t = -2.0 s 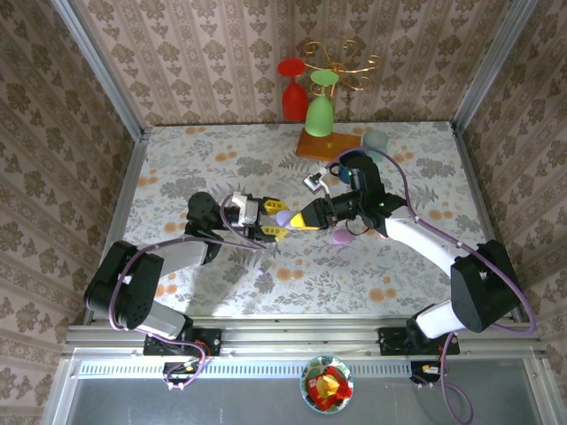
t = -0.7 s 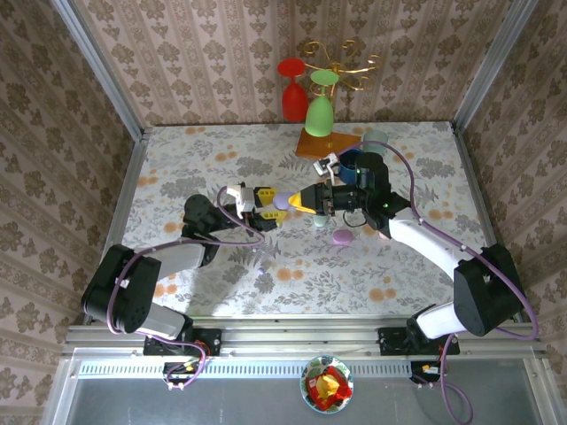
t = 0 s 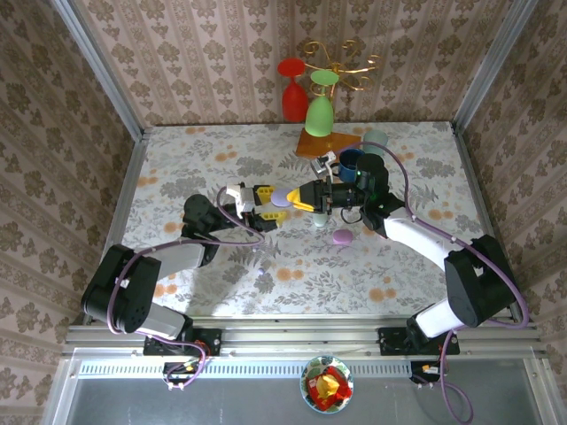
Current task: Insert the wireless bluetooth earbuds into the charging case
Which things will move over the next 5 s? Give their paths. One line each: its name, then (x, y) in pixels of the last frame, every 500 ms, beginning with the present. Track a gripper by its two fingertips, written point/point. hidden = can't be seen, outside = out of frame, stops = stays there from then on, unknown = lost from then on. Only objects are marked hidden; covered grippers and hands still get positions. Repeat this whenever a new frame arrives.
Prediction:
lavender charging case: (282, 197) (282, 198) (282, 199) (281, 200) (281, 200) (280, 201) (279, 201) (278, 202) (276, 203) (263, 191) (240, 177)
robot's left gripper: (283, 195)/(286, 212) (284, 196)/(287, 210) (286, 198)/(288, 213) (286, 195)/(289, 212) (286, 195)/(289, 211) (287, 198)/(288, 209) (285, 203)/(286, 213) (282, 204)/(284, 214) (282, 208)/(283, 218) (272, 197)/(274, 206) (241, 180)/(247, 186)
robot's right gripper: (290, 198)/(290, 200) (289, 199)/(290, 201) (289, 199)/(290, 201) (289, 201)/(289, 204) (288, 200)/(289, 202) (288, 199)/(289, 205) (282, 216)/(294, 202) (280, 210)/(295, 193) (280, 193)/(296, 180) (279, 193)/(295, 180) (284, 221)/(297, 221)

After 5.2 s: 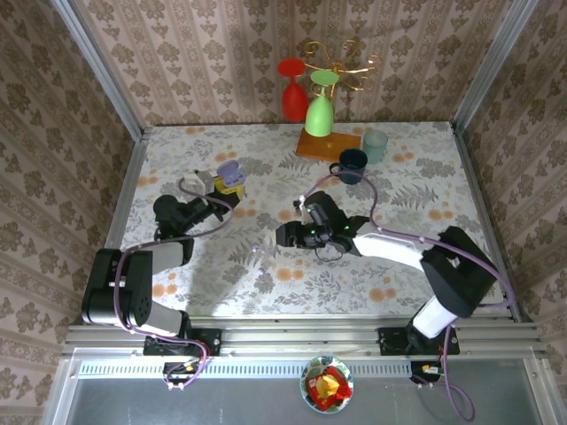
lavender charging case: (230, 174) (218, 171) (214, 169) (214, 169) (214, 169) (214, 170) (214, 170) (227, 178) (249, 194) (257, 202) (262, 207)
robot's left gripper: (236, 179)/(241, 185) (223, 176)/(230, 181) (219, 174)/(226, 179) (219, 174)/(226, 179) (219, 174)/(226, 179) (219, 174)/(226, 180) (219, 175)/(227, 180) (227, 178)/(234, 184) (258, 202)/(262, 210) (264, 210)/(267, 219) (265, 212)/(268, 220)
robot's right gripper: (276, 238)/(288, 239) (253, 263)/(263, 263) (248, 282)/(260, 281) (255, 270)/(266, 270) (257, 265)/(265, 265) (257, 259)/(264, 260) (258, 258)/(263, 259) (269, 250)/(274, 250) (288, 214)/(293, 212) (271, 201)/(275, 197) (269, 209)/(273, 205)

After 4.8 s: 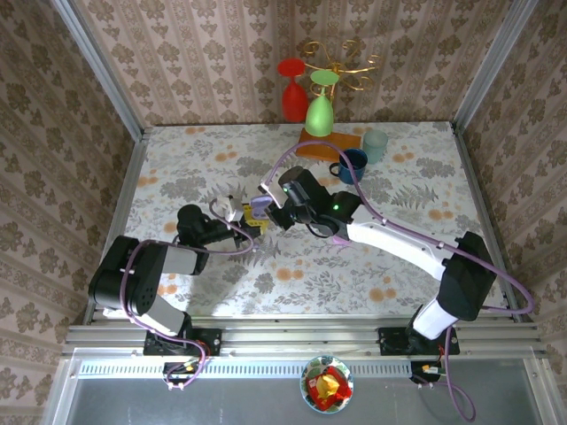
lavender charging case: (262, 207) (262, 207) (260, 206) (246, 195) (229, 184) (225, 181) (222, 180) (217, 177) stops
lavender earbud 1: hidden hidden hidden (252, 199) (236, 187) (232, 183) (229, 182) (224, 179) stops
lavender earbud 2: (256, 248) (256, 248) (256, 248) (256, 248) (256, 248) (256, 248) (256, 248) (256, 248) (256, 247) (263, 250) (290, 256)
robot's left gripper: (265, 212)/(268, 220) (265, 212)/(268, 220) (265, 212)/(268, 220) (246, 198)/(251, 205) (230, 186)/(237, 193) (228, 185)/(234, 192) (227, 184)/(233, 191) (221, 181)/(228, 188) stops
robot's right gripper: (269, 208)/(273, 204) (268, 210)/(272, 206) (265, 214)/(273, 205) (278, 208)/(293, 202) (265, 235)/(276, 237) (252, 245)/(262, 248) (248, 241)/(257, 243) (251, 243)/(259, 244) (249, 243)/(259, 243) (258, 246)/(261, 246) (294, 252)/(296, 252)

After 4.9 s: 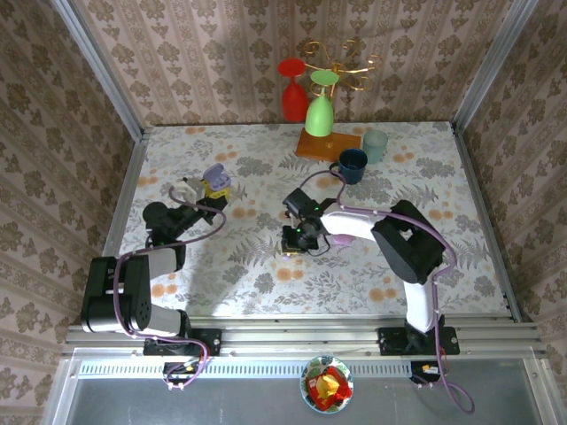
lavender earbud 2: (287, 255) (303, 259) (307, 259) (308, 259) (309, 259) (309, 259) hidden (309, 259) (309, 259) hidden hidden
robot's right gripper: (286, 251)/(288, 251) (305, 254)/(309, 255) (307, 243)/(318, 244) (305, 255)/(310, 255) (310, 254)/(313, 254) (306, 248)/(318, 248) (307, 255)/(319, 248) (307, 261)/(322, 249) (306, 252)/(319, 242) (303, 259)/(310, 248) (307, 257)/(311, 249)

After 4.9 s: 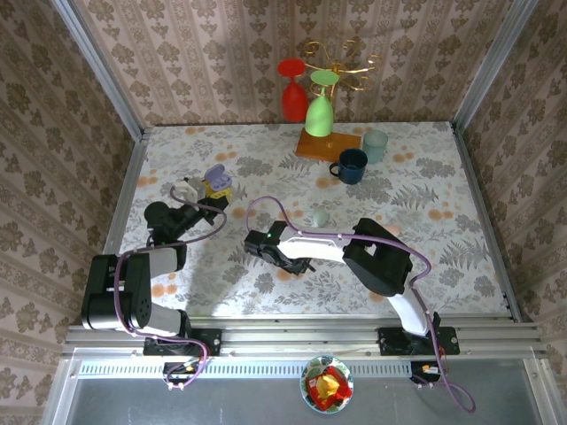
lavender charging case: (218, 177) (217, 177) (217, 177) (231, 182) (259, 189) (283, 194) (286, 195) (287, 193) (287, 192) (290, 196) (290, 197)
lavender earbud 1: (225, 180) (224, 179) (224, 179) (238, 184) (265, 192) hidden hidden hidden hidden (296, 200) hidden
robot's left gripper: (222, 181)/(229, 188) (221, 181)/(228, 187) (221, 181)/(228, 187) (235, 185)/(241, 192) (267, 196)/(272, 205) (286, 196)/(290, 205) (289, 196)/(292, 206) stops
robot's right gripper: (308, 259)/(312, 251) (306, 258)/(310, 250) (309, 255)/(311, 251) (311, 235)/(314, 232) (300, 201)/(303, 201) (285, 196)/(288, 196) (283, 196)/(286, 196) (281, 195)/(284, 195) (281, 196)/(290, 195) (283, 180)/(287, 179) (290, 196)/(299, 195)

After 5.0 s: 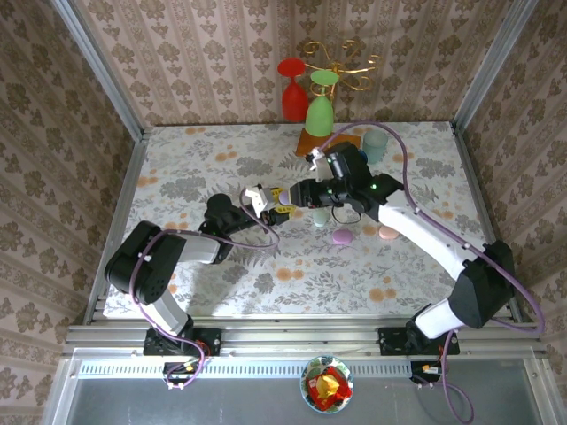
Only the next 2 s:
lavender charging case: (290, 197) (292, 231) (291, 245) stops
robot's left gripper: (291, 195)/(295, 204) (292, 231)/(297, 238) (287, 236)/(298, 254) (272, 214)/(292, 237) (187, 188)/(220, 196)
robot's right gripper: (290, 195)/(299, 195) (314, 221)/(329, 221) (322, 221)/(340, 222) (359, 211)/(389, 211) (383, 200)/(415, 202)

